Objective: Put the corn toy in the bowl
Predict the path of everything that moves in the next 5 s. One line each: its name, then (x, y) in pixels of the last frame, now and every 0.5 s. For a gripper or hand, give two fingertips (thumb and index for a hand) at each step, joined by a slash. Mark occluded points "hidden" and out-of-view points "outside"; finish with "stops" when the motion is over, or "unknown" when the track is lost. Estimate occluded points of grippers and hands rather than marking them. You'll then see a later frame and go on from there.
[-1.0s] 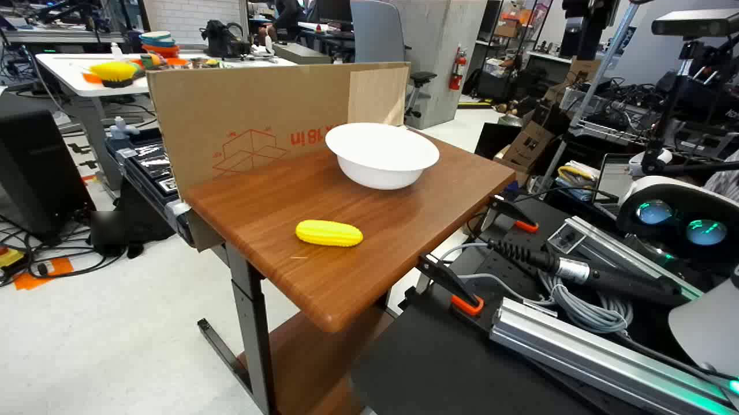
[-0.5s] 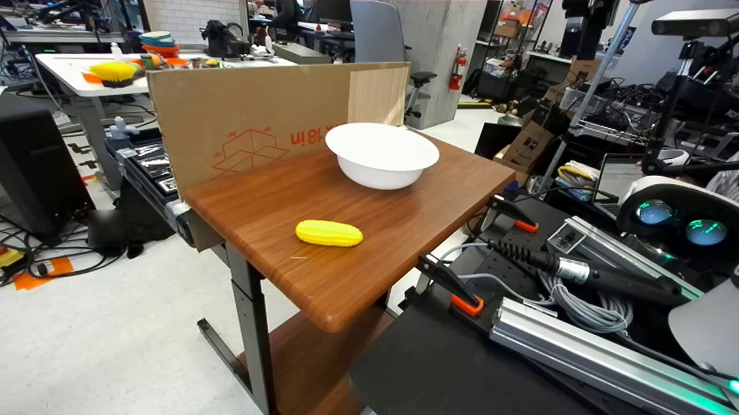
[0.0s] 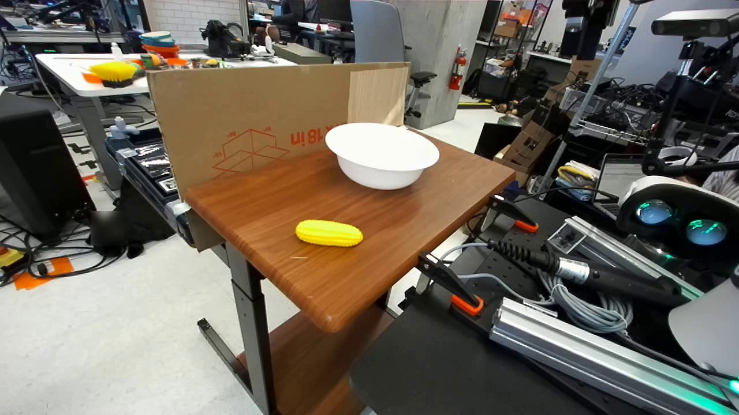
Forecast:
yellow corn toy: (329, 233) (329, 233) (329, 233) (329, 233) (329, 233) (329, 233) (329, 234) (328, 235) (332, 214) (347, 133) (371, 40)
white VR controller: (674, 160) (598, 185) (592, 218) (596, 217) (600, 217) (603, 217) hidden hidden hidden (617, 172) (578, 181)
human hand: outside (593, 183)/(577, 193) (600, 213)/(578, 221) outside outside outside outside outside outside (600, 161)/(591, 179) (580, 179)/(563, 187)
gripper: (585, 59)/(570, 56) (548, 57)/(541, 53) (449, 82)/(445, 88) (389, 130)/(383, 152) (368, 161)/(360, 194) (350, 175)/(341, 213) (349, 194)/(340, 235) (340, 215)/(332, 249) (332, 223)/(326, 236) (355, 135)/(347, 142) (381, 39)/(372, 40)

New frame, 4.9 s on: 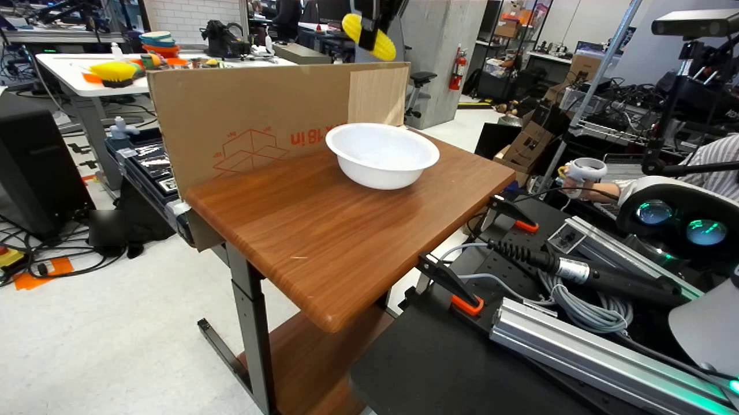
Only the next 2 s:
yellow corn toy: (368, 37) (390, 57) (380, 98) (377, 140) (380, 169)
white VR controller: (581, 178) (563, 206) hidden hidden (596, 180)
human hand: (581, 174)/(563, 183) (573, 210)/(559, 213) outside outside (593, 179)/(577, 189)
gripper: (377, 44)/(369, 45) (397, 65)/(389, 66) (390, 113)/(382, 115) (383, 126)/(367, 131) (390, 93)/(361, 97)

